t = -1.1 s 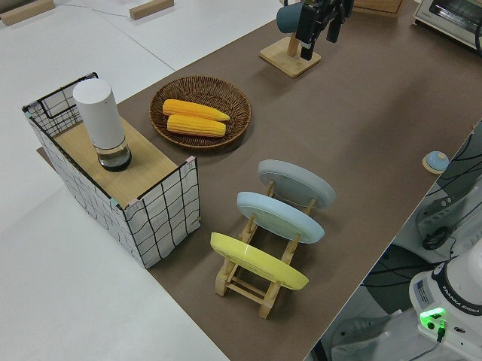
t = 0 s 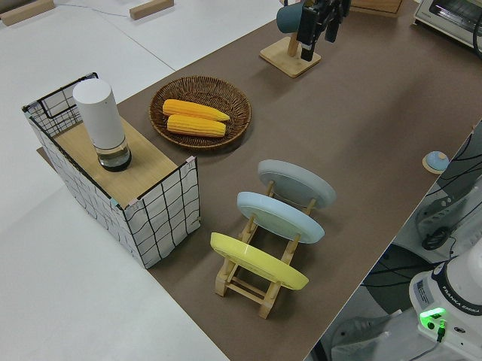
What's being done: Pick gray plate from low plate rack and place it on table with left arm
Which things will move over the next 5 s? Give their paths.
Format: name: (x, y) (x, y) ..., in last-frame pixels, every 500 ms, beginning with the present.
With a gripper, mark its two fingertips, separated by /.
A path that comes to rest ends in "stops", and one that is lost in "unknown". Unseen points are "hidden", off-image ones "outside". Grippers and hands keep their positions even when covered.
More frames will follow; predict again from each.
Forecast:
gray plate: (297, 184) (297, 184) (297, 184) (297, 184) (297, 184) (297, 184) (297, 184) (297, 183) (298, 182) (302, 177) (309, 165)
black robot gripper: (307, 59)/(330, 40) (298, 87)/(321, 69) (290, 115)/(312, 99) (284, 140)/(304, 126) (285, 158)/(301, 144) (286, 176)/(298, 162) (287, 184)/(296, 172) (289, 183)/(294, 175) (291, 181)/(293, 177) (295, 176)/(298, 172) (303, 165)/(305, 160)

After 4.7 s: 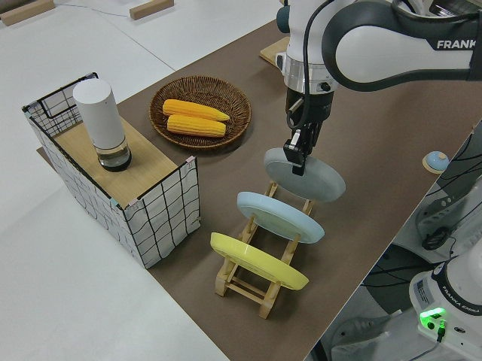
gray plate: (304, 174) (314, 157) (323, 140) (330, 129) (330, 129) (330, 130) (330, 134) (330, 136) (326, 144) (321, 155) (319, 159)
black robot gripper: (297, 174)/(300, 169) (308, 157)/(310, 152) (318, 139)/(320, 135) (325, 129)/(327, 124) (325, 131)/(327, 127) (326, 133)/(328, 129) (326, 137)/(328, 133) (326, 139)/(327, 135) (324, 143)/(327, 135) (322, 147)/(327, 134) (318, 144)/(325, 129)

